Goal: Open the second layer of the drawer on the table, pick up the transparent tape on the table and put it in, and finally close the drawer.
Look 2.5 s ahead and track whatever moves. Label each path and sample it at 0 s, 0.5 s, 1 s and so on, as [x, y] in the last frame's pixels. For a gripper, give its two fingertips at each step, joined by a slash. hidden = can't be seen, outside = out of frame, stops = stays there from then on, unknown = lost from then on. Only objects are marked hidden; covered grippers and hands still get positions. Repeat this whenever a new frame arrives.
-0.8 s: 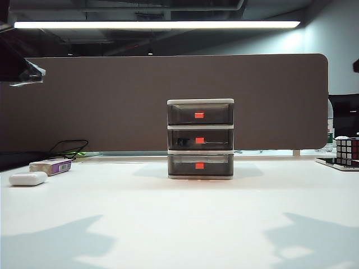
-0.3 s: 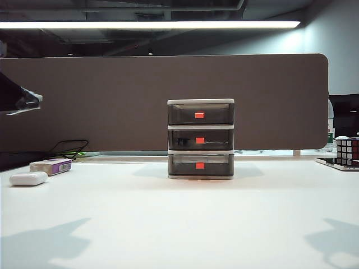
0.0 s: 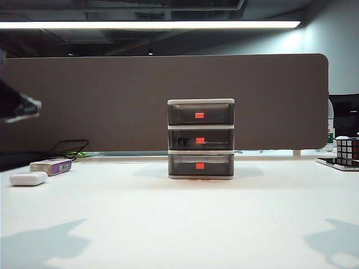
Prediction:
robot's left gripper: [34, 112]/[36, 111] [8, 117]/[10, 117] outside outside outside outside

